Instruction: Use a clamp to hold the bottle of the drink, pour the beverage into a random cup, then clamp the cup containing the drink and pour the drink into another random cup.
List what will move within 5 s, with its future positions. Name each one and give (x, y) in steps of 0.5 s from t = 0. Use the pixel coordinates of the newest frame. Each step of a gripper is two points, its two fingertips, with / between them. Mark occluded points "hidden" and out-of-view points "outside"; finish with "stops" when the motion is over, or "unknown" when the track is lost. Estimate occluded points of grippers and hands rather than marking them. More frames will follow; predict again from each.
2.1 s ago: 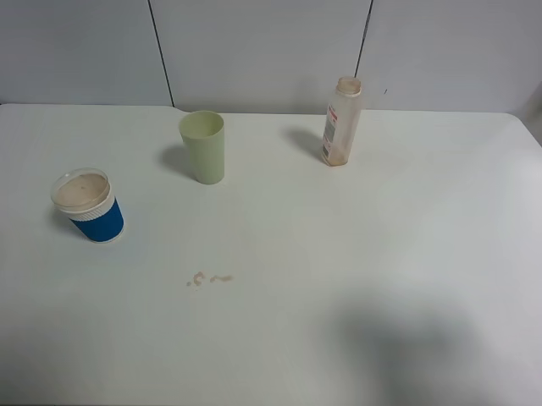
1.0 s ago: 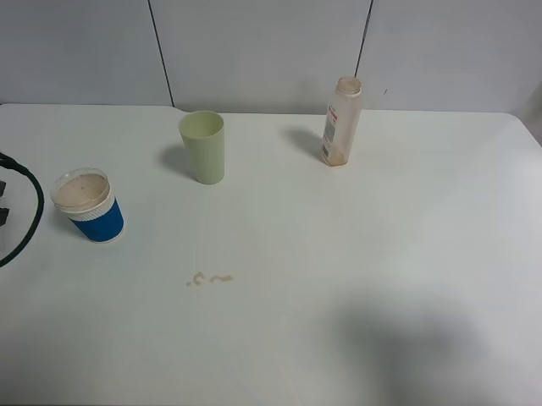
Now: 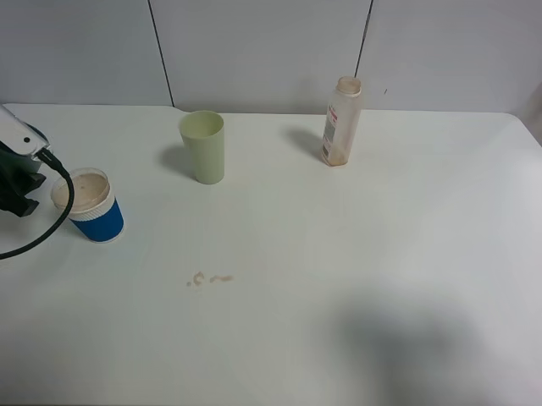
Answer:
teal plastic cup: (16, 162) (20, 161) (19, 160) (18, 158) (17, 156) (19, 156) (23, 157) (25, 158) (22, 154) (18, 151) (18, 150)
black robot gripper: (44, 178)/(26, 145) (46, 181)/(26, 144) (41, 181)/(25, 141) (37, 182)/(25, 138) (32, 182)/(24, 135) (31, 183)/(25, 134) (31, 186)/(29, 134) (28, 187)/(30, 134) (23, 183)/(27, 131) (18, 179)/(23, 128) (16, 178)/(23, 127)

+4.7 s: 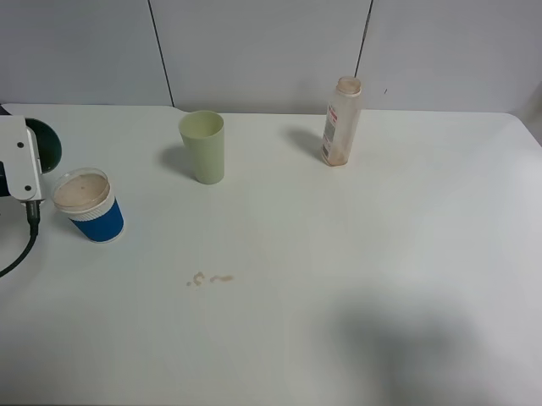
black robot gripper: (15, 178)/(22, 126) (16, 179)/(24, 127) (18, 181)/(26, 128) (18, 181)/(27, 128) (13, 175)/(24, 122) (14, 172)/(27, 118) (18, 173)/(33, 120) stops

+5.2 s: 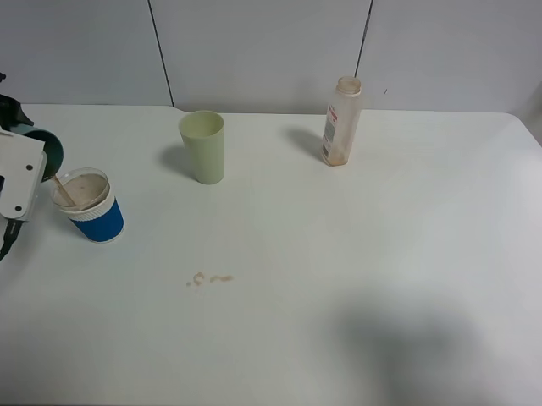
teal plastic cup: (21, 149) (25, 150) (31, 151) (31, 150) (34, 148) (38, 139) (33, 132) (34, 132) (33, 128) (26, 120) (9, 76)
black robot gripper: (9, 173)/(33, 124) (12, 173)/(37, 125) (17, 174)/(42, 127) (17, 171)/(43, 125) (19, 169)/(45, 122) (23, 159)/(49, 112) (18, 152)/(44, 105) (19, 152)/(43, 106) (24, 151)/(40, 104) (27, 147)/(31, 98) (28, 102)/(18, 65)

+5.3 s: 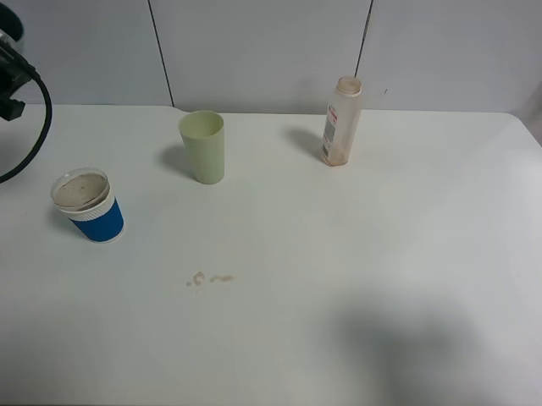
teal plastic cup: (0, 52) (15, 65) (6, 80) (13, 101) (36, 121) (47, 127) (53, 131) (55, 132) stops
black robot gripper: (29, 77)/(10, 47) (51, 88)/(33, 58) (43, 95)/(24, 68) (48, 109)/(30, 85) (67, 126)/(52, 102) (76, 130)/(61, 107) (82, 132)/(67, 110) (85, 133)/(69, 111) (88, 134)/(72, 113) stops

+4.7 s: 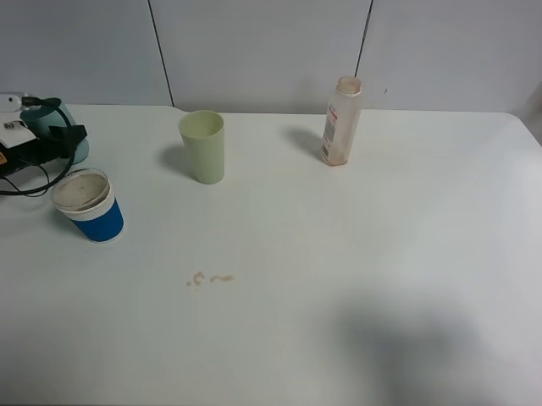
black robot gripper: (86, 131)/(71, 110) (92, 133)/(74, 111) (92, 127)/(73, 107) (87, 122)/(70, 107) (73, 96)/(67, 88) (45, 45)/(40, 37) (21, 6)/(17, 0) outside outside outside outside

